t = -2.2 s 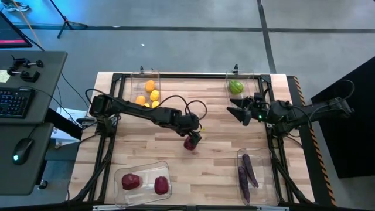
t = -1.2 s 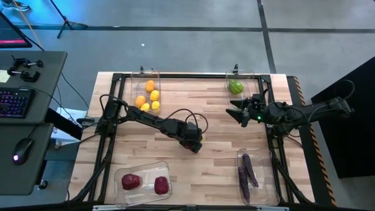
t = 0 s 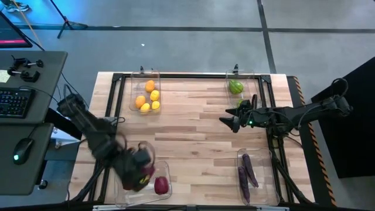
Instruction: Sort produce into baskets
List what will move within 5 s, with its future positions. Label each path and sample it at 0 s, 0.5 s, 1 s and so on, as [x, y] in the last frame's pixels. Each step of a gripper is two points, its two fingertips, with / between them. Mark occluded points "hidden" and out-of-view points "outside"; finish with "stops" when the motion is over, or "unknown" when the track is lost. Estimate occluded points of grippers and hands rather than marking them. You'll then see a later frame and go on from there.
robot's left gripper: [147, 166]/[151, 177] [134, 183]/[140, 194] [142, 174]/[148, 190] [147, 145]/[149, 161] [142, 103]/[147, 116] [146, 105]/[146, 109] [145, 109]/[145, 109] [147, 113]/[147, 113] stops
robot's right gripper: [220, 118]/[225, 111] [218, 118]/[224, 111] [218, 118]/[224, 111] [217, 116]/[223, 110] [219, 106]/[222, 101] [219, 105]/[222, 101] [218, 109]/[222, 105] [218, 108]/[222, 106] [218, 108]/[221, 103] [239, 107]/[237, 97] [241, 111]/[241, 110]

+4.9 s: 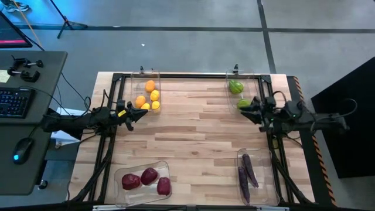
robot's right gripper: [242, 111]/[240, 107] [242, 113]/[242, 113] [235, 121]/[235, 120] stops

